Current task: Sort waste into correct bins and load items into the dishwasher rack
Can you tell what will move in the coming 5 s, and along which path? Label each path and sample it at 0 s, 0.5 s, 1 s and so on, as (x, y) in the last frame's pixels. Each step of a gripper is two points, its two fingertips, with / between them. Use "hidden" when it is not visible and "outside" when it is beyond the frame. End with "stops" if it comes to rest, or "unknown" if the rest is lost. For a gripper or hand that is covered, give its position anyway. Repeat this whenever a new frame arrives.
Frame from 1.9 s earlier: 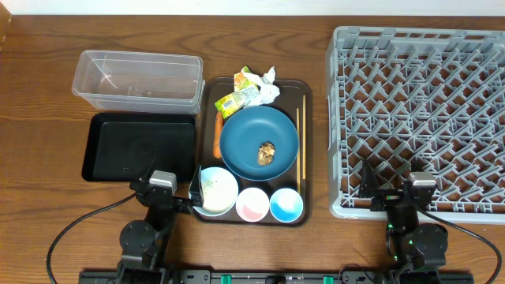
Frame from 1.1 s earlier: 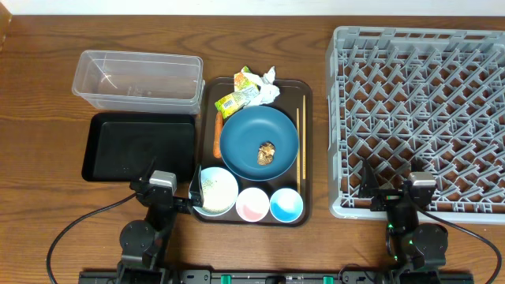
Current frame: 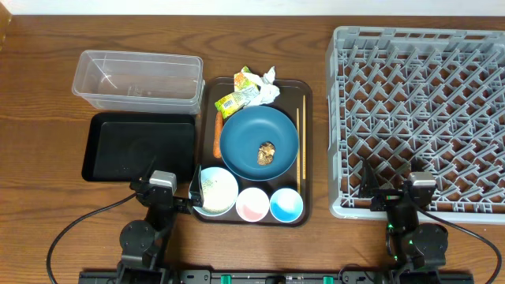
robot's right gripper: (368, 161)/(410, 161) (368, 161)/(410, 161) (368, 161)/(410, 161) (368, 161)/(410, 161) (368, 161)/(410, 161) (368, 161)/(410, 161) (368, 161)/(410, 161) (368, 161)/(410, 161) (368, 161)/(410, 161) (377, 159)/(420, 162) (360, 162)/(399, 160)

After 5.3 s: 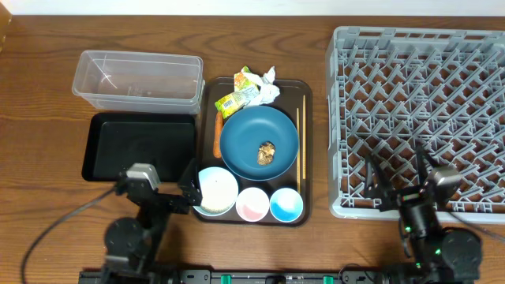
pink cup: (252, 204) (252, 204) (252, 204) (255, 206) (256, 201) (248, 172) (253, 148) (275, 133) (274, 128) (274, 121) (275, 117)
light blue bowl of rice: (214, 191) (214, 191) (214, 191) (214, 191) (214, 189) (214, 181) (214, 177) stops
robot's left gripper: (157, 157)/(196, 160) (166, 119)/(209, 119) (213, 168)/(252, 173) (236, 196)/(258, 207) (245, 201)/(246, 201) (221, 174)/(222, 174) (240, 133)/(240, 133) (263, 119)/(263, 119) (262, 111)/(262, 112) (261, 106)/(261, 107) (260, 103)/(260, 104)
robot's right gripper: (370, 154)/(413, 147) (359, 103)/(401, 106) (339, 105)/(376, 108) (346, 107)/(383, 111) (346, 107)/(383, 112) (346, 107)/(383, 112) (333, 106)/(366, 105) (286, 130)/(295, 102) (284, 147)/(285, 117) (284, 145)/(284, 119) (281, 138)/(284, 115)

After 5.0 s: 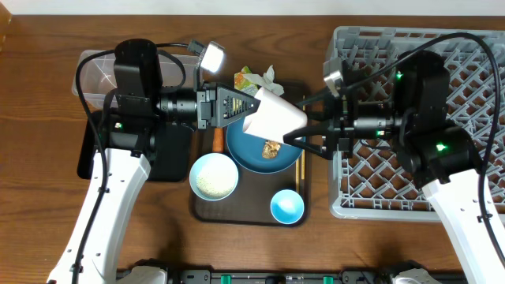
pink cup: (275, 117) (308, 106) (341, 95) (432, 140) (458, 180) (457, 194) (454, 194) (449, 193) stops
robot's left gripper: (260, 103)/(260, 104) (260, 102)/(260, 102) (252, 85)/(256, 96) (251, 84)/(256, 96) (251, 84)/(256, 96) (251, 84)/(256, 96) (251, 84)/(256, 96) (251, 84)/(256, 96) (257, 115)/(271, 115) (262, 170)/(287, 186) (269, 192)/(280, 200)
robot's right gripper: (281, 138)/(284, 115) (275, 138)/(279, 118) (321, 110)/(336, 104) (448, 148)/(463, 166) (448, 179)/(463, 197) (450, 191)/(467, 209) (453, 194)/(470, 211) (441, 180)/(469, 211) (423, 136)/(449, 157) (414, 114)/(439, 132) (416, 117)/(442, 138)

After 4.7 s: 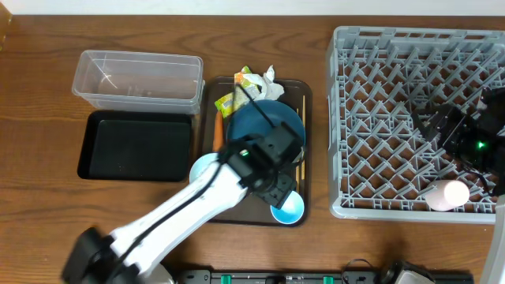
light blue cup: (287, 207) (285, 205) (279, 185) (273, 126) (275, 115) (279, 110) (322, 111) (422, 124) (487, 166) (498, 195) (494, 199)
robot's left gripper: (264, 179)/(285, 194) (274, 196)/(275, 197) (269, 177)/(270, 177) (250, 109)/(250, 109) (256, 112)/(256, 112) (255, 111)/(255, 111) (256, 103)/(257, 107) stops
robot's right gripper: (415, 114)/(440, 134) (417, 117)/(443, 139) (417, 118)/(444, 140) (358, 114)/(379, 112) (290, 133)/(305, 104) (275, 134)/(283, 114) (322, 115)/(334, 105) (417, 125)/(435, 134) outside outside (501, 153)/outside

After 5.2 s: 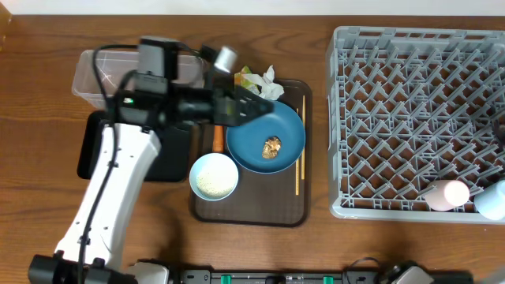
dark blue plate: (266, 136) (266, 136) (266, 136) (267, 137) (249, 123) (148, 137) (100, 126) (103, 114) (160, 103) (259, 92) (313, 104)
brown food scrap: (271, 148) (271, 148) (271, 148) (273, 148) (271, 142) (165, 147) hidden hidden (170, 140) (172, 140) hidden
robot's left gripper: (257, 108)/(276, 111) (214, 119)/(247, 123) (226, 137)/(233, 138) (232, 137)/(233, 137) (208, 121)/(209, 121) (101, 143)/(102, 142) (72, 131)/(73, 131) (79, 117)/(80, 117) (100, 111)/(101, 111) (217, 74)/(218, 74) (250, 86)/(251, 86)
robot's right gripper: (496, 121)/outside (440, 106)/(476, 130) (441, 109)/(475, 133) (441, 108)/(476, 132) (441, 108)/(476, 131) (443, 104)/(479, 128) (444, 103)/(480, 126) (442, 105)/(478, 129) (437, 105)/(472, 128) (362, 99)/(386, 96) (325, 104)/(330, 102)

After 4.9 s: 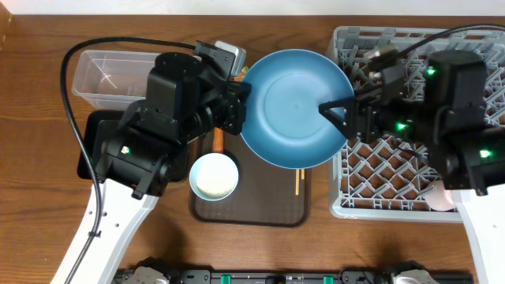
dark blue plate: (296, 109) (382, 84) (483, 75) hidden hidden hidden hidden hidden (476, 98) stops
robot's left gripper: (249, 86)/(251, 86) (232, 76)/(273, 96) (227, 77)/(270, 98) (226, 83)/(269, 103) (226, 84)/(269, 104) (226, 85)/(269, 105) (226, 88)/(268, 108) (226, 91)/(267, 110) (225, 93)/(266, 112) (210, 92)/(253, 104) (233, 89)/(266, 100)
robot's right gripper: (320, 107)/(338, 100) (388, 86)/(389, 86) outside outside outside outside outside (475, 67)/outside (412, 75)/(458, 66) (339, 106)/(377, 109) (334, 107)/(370, 115)

